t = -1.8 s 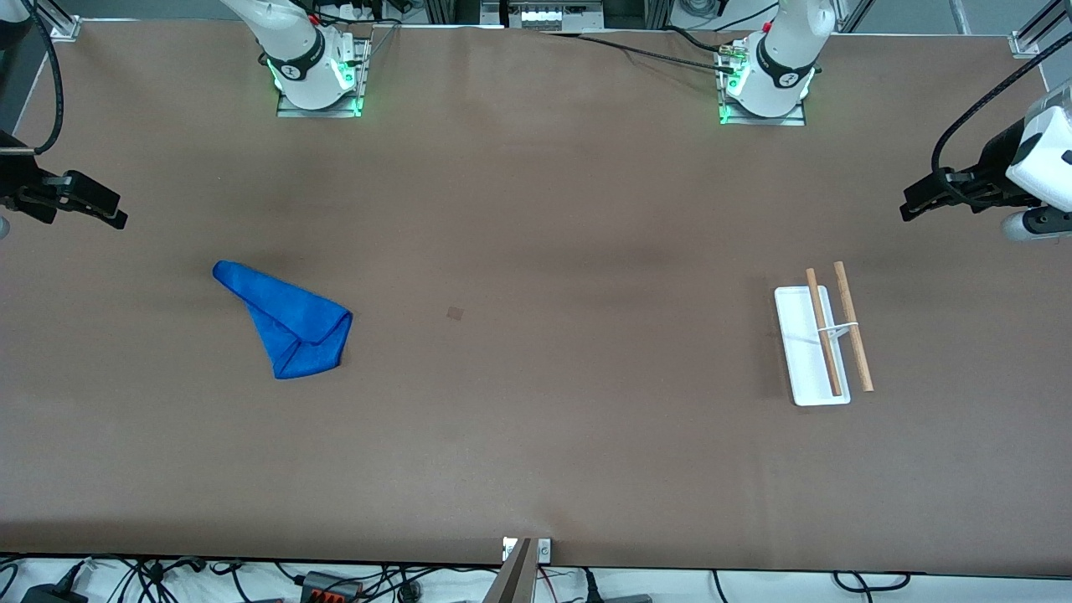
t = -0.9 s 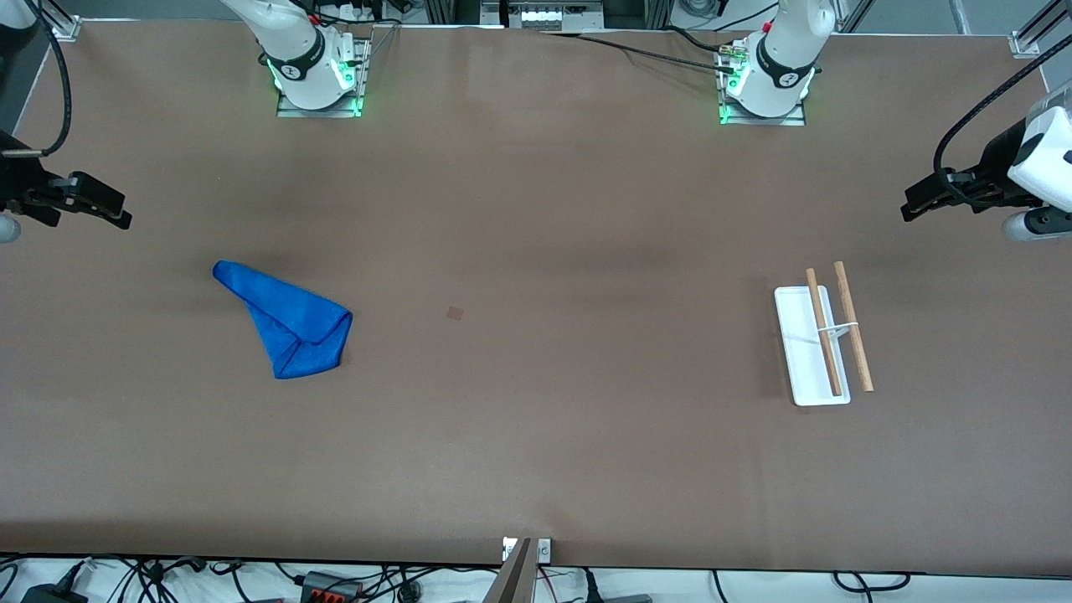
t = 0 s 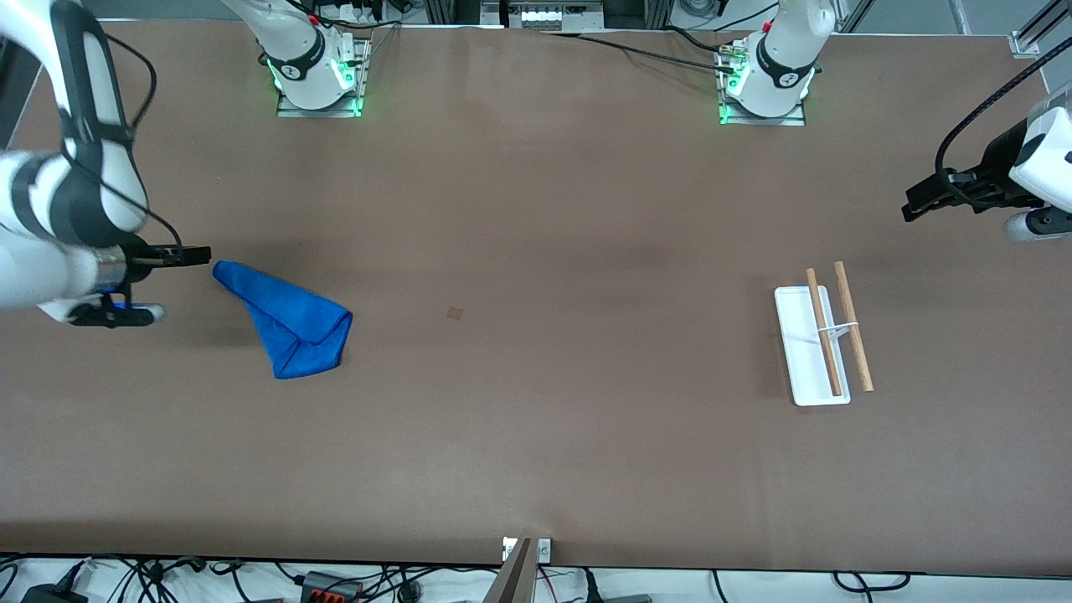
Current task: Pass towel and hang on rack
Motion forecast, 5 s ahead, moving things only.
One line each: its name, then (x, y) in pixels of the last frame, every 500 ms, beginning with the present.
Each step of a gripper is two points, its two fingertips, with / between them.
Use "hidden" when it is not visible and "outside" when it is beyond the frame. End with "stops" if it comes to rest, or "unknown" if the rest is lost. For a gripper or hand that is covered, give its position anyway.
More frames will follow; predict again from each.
blue towel: (293, 320) (293, 320) (293, 320) (293, 320) (293, 320) (293, 320) (293, 321) (295, 327) (338, 329) (502, 304) (572, 277)
robot's left gripper: (907, 215)/(970, 208) (907, 216)/(970, 209) (906, 216)/(969, 209) (906, 216)/(969, 209) (905, 216)/(968, 209) (905, 216)/(968, 209) (905, 216)/(968, 209) (909, 216)/(971, 209) (908, 219)/(969, 211) (891, 228)/(949, 220) (849, 241)/(900, 248)
robot's right gripper: (154, 252)/(205, 252) (178, 269)/(218, 260) (196, 292)/(230, 272) (209, 277)/(236, 261) (213, 269)/(236, 255) (219, 267)/(234, 259) (221, 272)/(222, 271) (206, 289)/(207, 289) (297, 285)/(298, 284) (452, 256)/(453, 255) (570, 205)/(571, 204)

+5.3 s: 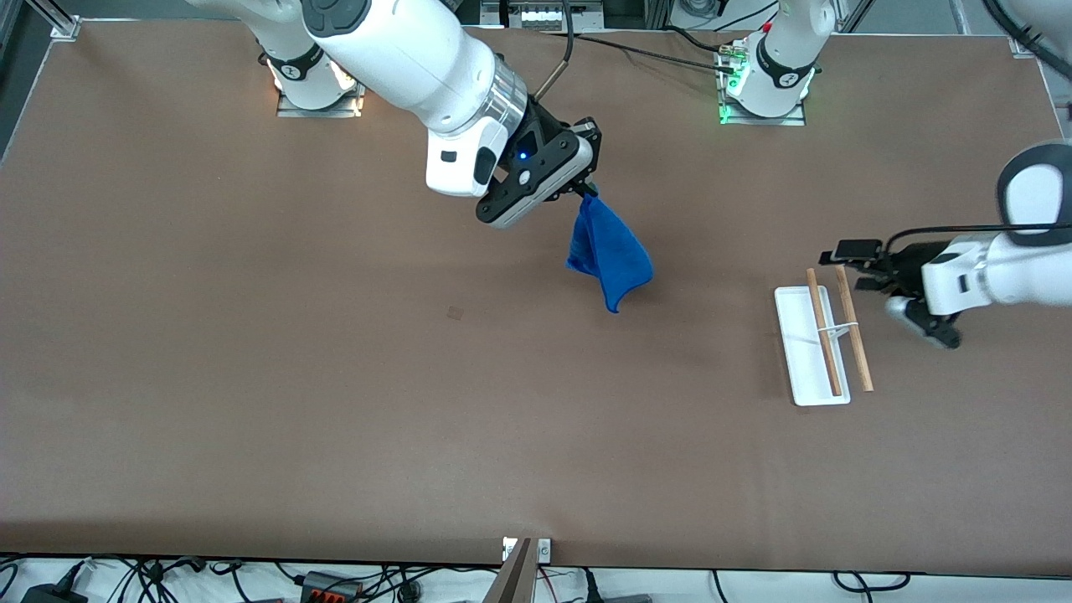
blue towel: (610, 253) (586, 258) (609, 253) (594, 256) (601, 255) (593, 256) (590, 255) (592, 268) (618, 304) (694, 316) (761, 315)
robot's left gripper: (822, 260)/(854, 284) (763, 266)/(775, 312) (696, 273)/(700, 322) (659, 269)/(662, 319) (633, 265)/(636, 314) (619, 272)/(620, 298) (609, 281)/(609, 288) (611, 287)/(611, 288) (638, 297)/(638, 298) (717, 285)/(718, 286) (796, 276)/(797, 276)
robot's right gripper: (589, 194)/(591, 193) (601, 189)/(602, 188) (602, 188)/(603, 187) (602, 188)/(603, 187) (602, 189)/(603, 188) (602, 190)/(603, 189) (602, 190)/(603, 189) (601, 190)/(602, 189) (560, 224)/(595, 201) (444, 271)/(506, 246) (264, 310)/(329, 307)

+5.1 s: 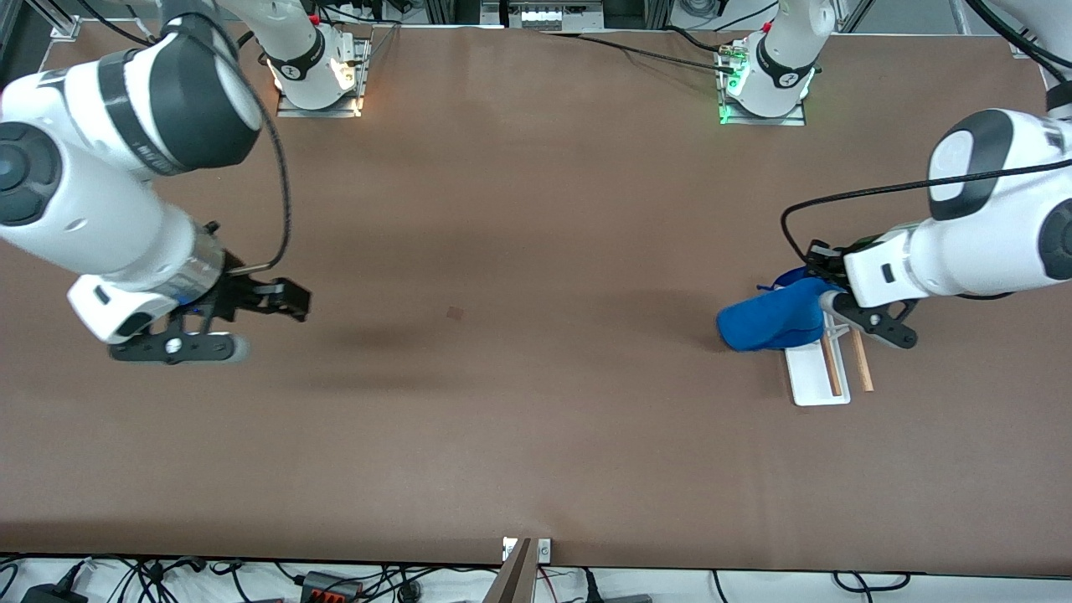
blue towel: (775, 315) (805, 313) (823, 317) (841, 320) (850, 322) (850, 324) (851, 325) (836, 326) (826, 327) stops
robot's left gripper: (805, 273)/(806, 274) (858, 283)/(860, 284) (895, 302)/(896, 302) (916, 318)/(917, 319) (926, 328)/(927, 329) (921, 335)/(922, 336) (917, 336)/(920, 339) (904, 326)/(925, 347) (911, 316)/(944, 348) (953, 289)/(989, 325) (951, 262)/(991, 300)
robot's right gripper: (238, 315)/(302, 314) (162, 335)/(222, 345) (79, 308)/(144, 316) (34, 268)/(103, 273) (45, 254)/(113, 259) (61, 231)/(125, 236) (49, 218)/(116, 222) (63, 220)/(129, 224) stops

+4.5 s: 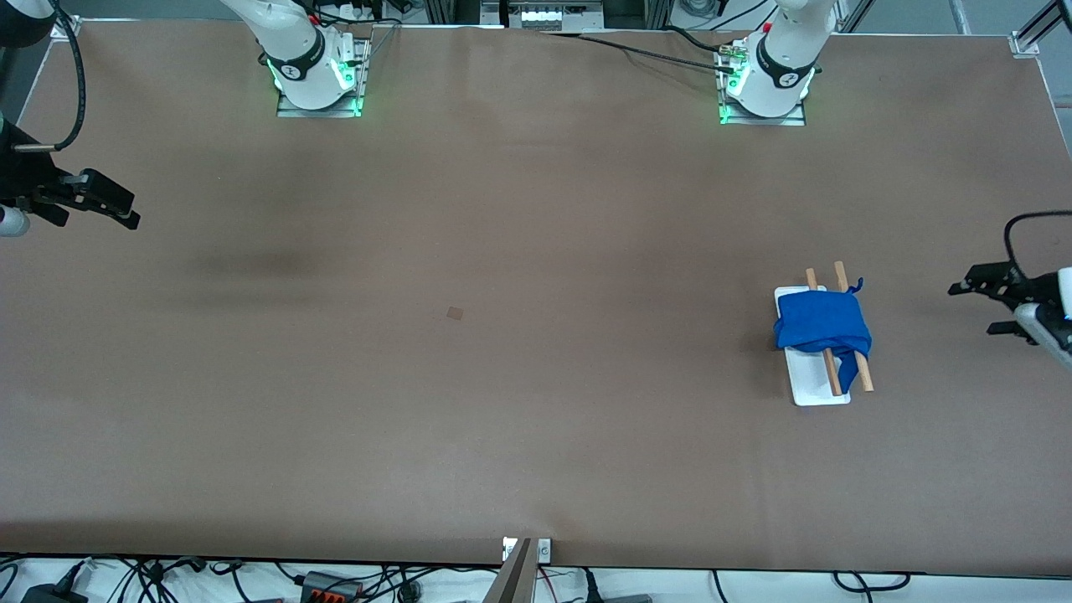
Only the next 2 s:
robot's left gripper: (951, 291)/(987, 327) (954, 263)/(993, 300) (913, 247)/(970, 272) (891, 212)/(955, 219) (868, 194)/(933, 197)

